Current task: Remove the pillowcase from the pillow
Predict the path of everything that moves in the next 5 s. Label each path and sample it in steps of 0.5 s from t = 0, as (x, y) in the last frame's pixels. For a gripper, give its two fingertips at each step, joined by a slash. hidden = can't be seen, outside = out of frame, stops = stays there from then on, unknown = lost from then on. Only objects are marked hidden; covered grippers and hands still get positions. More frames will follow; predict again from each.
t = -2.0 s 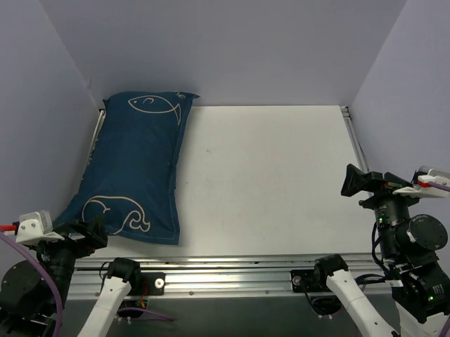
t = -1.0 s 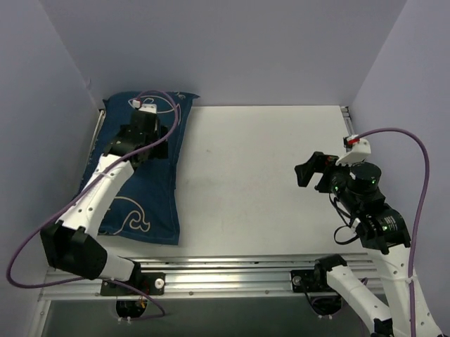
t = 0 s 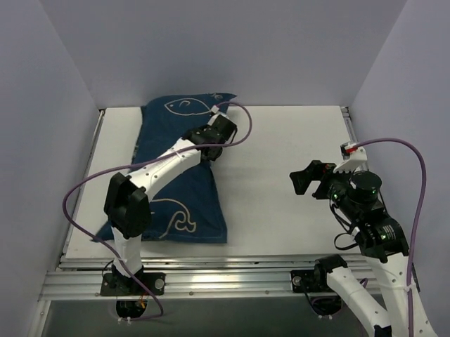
dark blue embroidered pillowcase: (173, 172) (223, 171) (190, 179) (212, 179) (212, 182) (229, 192) (214, 207) stops
robot's left gripper: (199, 152)/(199, 152) (220, 145)/(220, 145) (166, 161)/(166, 161) (164, 164)/(182, 154) (173, 181)/(193, 175) (214, 212)/(228, 210) (212, 196)/(238, 199) (192, 189)/(215, 187) stops
robot's right gripper: (290, 173)/(316, 173) (301, 168)/(329, 168) (289, 170)/(314, 169) (278, 174)/(301, 173) (255, 185)/(276, 186) (242, 193)/(264, 193) (250, 147)/(275, 148) (255, 185)/(279, 184) (235, 196)/(262, 190) (219, 198)/(247, 190) (226, 198)/(251, 193)

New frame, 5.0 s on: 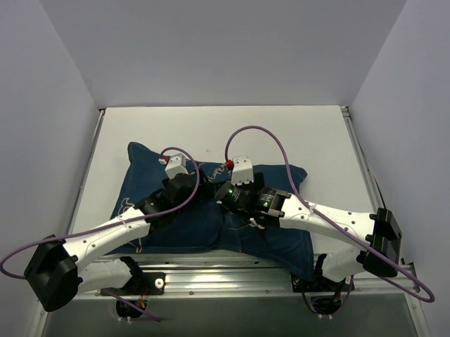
dark blue embroidered pillowcase: (214, 207) (212, 207) (204, 206) (194, 206) (193, 206) (194, 206) (196, 205) (204, 205) (195, 206) stops
white pillow: hidden (212, 204) (205, 203) (195, 202) (195, 203) (195, 202) (197, 201) (205, 201) (197, 202) stops
robot's left gripper: (192, 192)/(213, 186) (190, 192)/(210, 185) (186, 192)/(204, 184) (203, 173)/(227, 179) (227, 178)/(248, 190) (240, 186)/(240, 186) (226, 186)/(226, 186) (201, 197)/(201, 197) (208, 175)/(229, 181) (233, 161)/(255, 166) (234, 178)/(247, 180)
robot's right gripper: (226, 198)/(251, 193) (260, 186)/(285, 187) (273, 184)/(282, 186) (250, 182)/(254, 182) (249, 180)/(253, 180) (249, 180)/(253, 180) (257, 177)/(260, 177) (271, 179)/(273, 179) (259, 181)/(260, 181) (256, 181)/(257, 181) (254, 182)/(255, 182)

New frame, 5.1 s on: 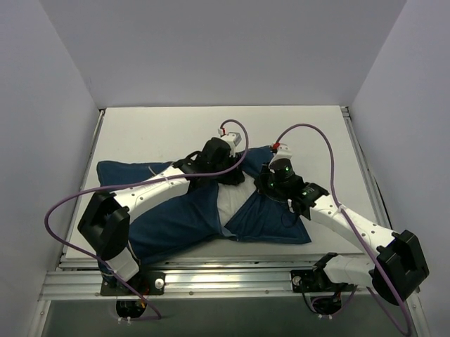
dark blue embroidered pillowcase: (192, 206) (190, 210) (189, 211) (188, 213) (184, 216) (182, 217) (181, 214) (178, 214) (177, 214) (178, 213) (181, 212)
white pillow: (194, 202) (191, 207) (190, 209) (189, 209) (185, 212) (183, 213) (182, 210) stops
robot's left gripper: (238, 178)/(244, 180) (243, 185)/(243, 185) (239, 187)/(239, 187) (221, 195)/(221, 195) (207, 204)/(207, 204) (208, 197)/(221, 201) (225, 171)/(247, 179) (232, 170)/(252, 179) (236, 178)/(246, 183) (240, 180)/(240, 180) (233, 191)/(233, 191)
robot's right gripper: (254, 182)/(255, 182) (248, 175)/(254, 175) (248, 172)/(250, 172) (249, 170)/(251, 170) (245, 179)/(246, 179) (249, 181)/(250, 181) (246, 178)/(247, 178) (246, 176)/(247, 176) (245, 174)/(246, 174) stops

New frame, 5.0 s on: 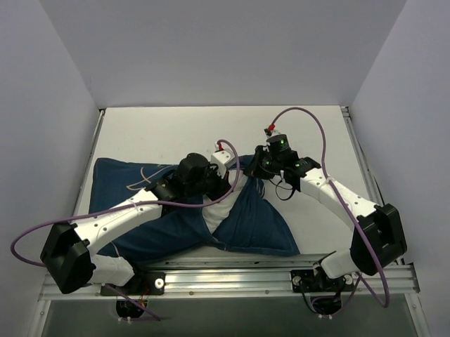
dark blue embroidered pillowcase: (181, 212) (183, 211) (185, 208) (186, 194) (183, 194) (177, 195) (179, 194) (196, 192) (198, 190) (199, 189) (189, 188)
white pillow: (183, 208) (185, 206) (186, 203) (188, 187) (186, 186) (180, 186) (182, 184) (198, 182) (200, 182) (201, 181) (191, 180)
robot's left gripper: (233, 191)/(233, 191) (228, 202)/(228, 202) (225, 188)/(225, 188) (230, 150)/(230, 150) (225, 149)/(226, 149) (218, 152)/(218, 152) (207, 149)/(208, 149) (204, 142)/(223, 151) (242, 155)/(256, 175) (248, 159)/(262, 174) (248, 166)/(248, 166)
robot's right gripper: (246, 171)/(247, 171) (250, 176)/(251, 176) (251, 174)/(252, 174) (261, 149)/(272, 151) (232, 171)/(248, 171) (242, 170)/(243, 171) (252, 171)/(253, 172) (263, 172)/(264, 172) stops

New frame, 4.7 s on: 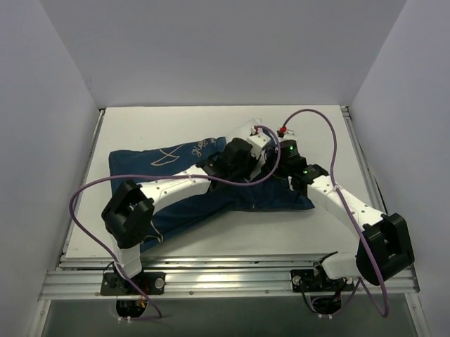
dark blue embroidered pillowcase: (201, 187) (179, 188) (157, 188) (163, 191) (167, 193) (165, 194) (166, 193) (172, 194) (164, 195) (153, 197) (161, 197)
white pillow: (203, 180) (180, 180) (158, 180) (167, 183) (171, 185) (170, 185) (171, 184) (176, 184) (166, 185) (155, 188) (165, 188)
robot's left gripper: (253, 165)/(253, 165) (236, 164)/(236, 164) (185, 156)/(185, 156) (210, 163)/(210, 163) (216, 165)/(216, 165) (213, 167)/(213, 167) (205, 167)/(205, 167) (201, 169)/(201, 169) (200, 169)/(200, 169) (183, 156)/(183, 156) (206, 159)/(206, 159)
robot's right gripper: (261, 170)/(263, 170) (268, 169)/(269, 170) (299, 184)/(300, 185) (253, 167)/(260, 168) (224, 172)/(245, 174) (242, 174)/(251, 176) (246, 175)/(251, 177) (250, 179)/(254, 181) (256, 180)/(260, 182) (291, 189)/(291, 189) (244, 171)/(255, 172)

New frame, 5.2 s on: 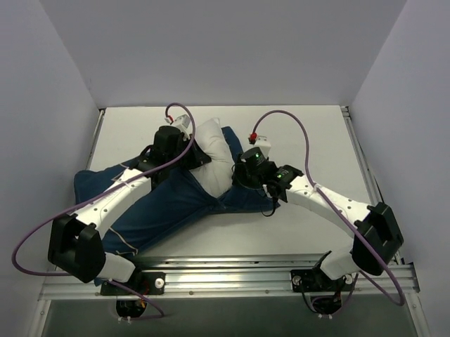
dark blue embroidered pillowcase: (165, 196) (166, 196) (167, 195) (167, 194) (169, 193) (172, 193) (174, 195) (181, 197) (183, 197) (186, 192) (199, 164)
white pillow: (169, 187) (172, 186) (173, 186) (174, 186) (175, 186) (177, 185) (178, 185) (185, 186) (189, 188) (194, 186) (208, 159)
robot's left gripper: (210, 159)/(210, 159) (211, 162)/(211, 162) (209, 157)/(227, 164) (231, 169)/(249, 180) (227, 171)/(245, 181) (233, 175)/(233, 175) (215, 160)/(215, 160) (236, 165)/(238, 165) (189, 167)/(210, 165) (178, 189)/(199, 185) (195, 153)/(215, 152)
robot's right gripper: (234, 177)/(247, 178) (247, 186)/(249, 186) (244, 184)/(245, 184) (244, 181)/(245, 181) (246, 181)/(246, 181) (248, 181)/(249, 181) (251, 186)/(252, 186) (257, 190)/(259, 191) (267, 165)/(292, 169) (244, 187)/(265, 184) (230, 200)/(250, 196)

